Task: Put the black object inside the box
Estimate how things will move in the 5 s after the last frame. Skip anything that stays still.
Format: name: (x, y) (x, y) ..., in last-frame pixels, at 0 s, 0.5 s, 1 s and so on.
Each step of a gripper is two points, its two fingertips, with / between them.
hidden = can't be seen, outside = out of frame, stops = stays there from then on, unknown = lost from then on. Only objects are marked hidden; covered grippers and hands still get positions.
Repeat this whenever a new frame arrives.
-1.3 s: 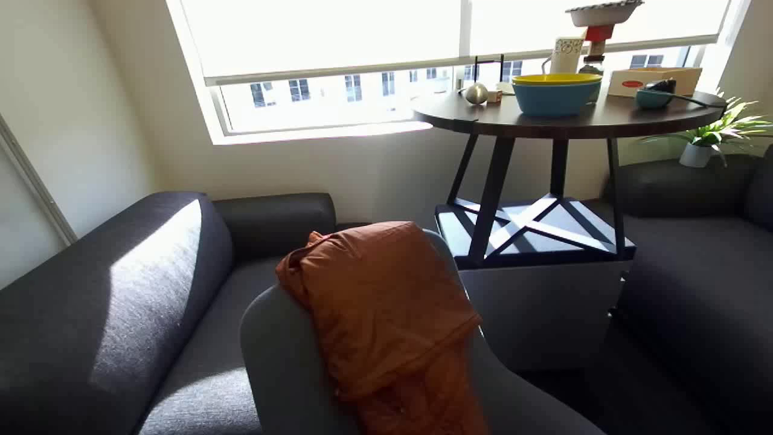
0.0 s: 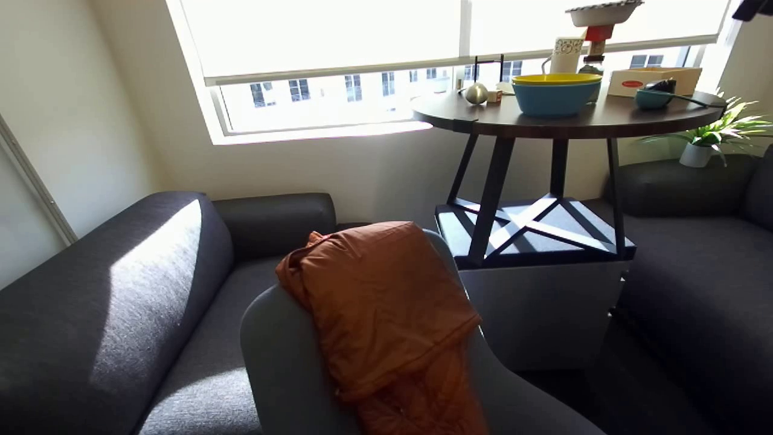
black eggplant-shaped object: (658, 88) (658, 88) (658, 88) (658, 88) (658, 88) (658, 88) (658, 88) (658, 88) (658, 88) (660, 88) (672, 77)
gripper: (763, 15)/(740, 20) outside outside (746, 15)/(696, 14) (737, 24)/(689, 22) (738, 24)/(689, 22) (737, 32)/(689, 29) (713, 54)/(668, 50) (685, 75)/(642, 72) (682, 90)/(648, 90) (672, 88)/(661, 88)

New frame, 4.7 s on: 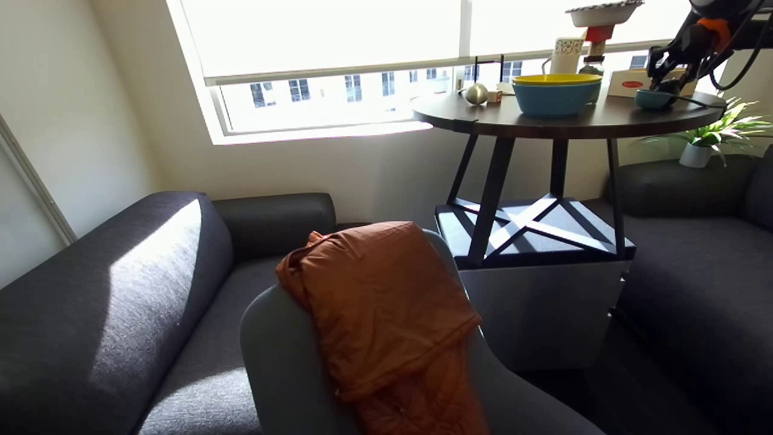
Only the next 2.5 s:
black eggplant-shaped object: (662, 88) (680, 67) (688, 42) (680, 10) hidden hidden
gripper: (674, 90)/(652, 90) (679, 77)/(670, 77) (698, 31)/(689, 29) (689, 3)/(681, 1) (684, 2)/outside outside

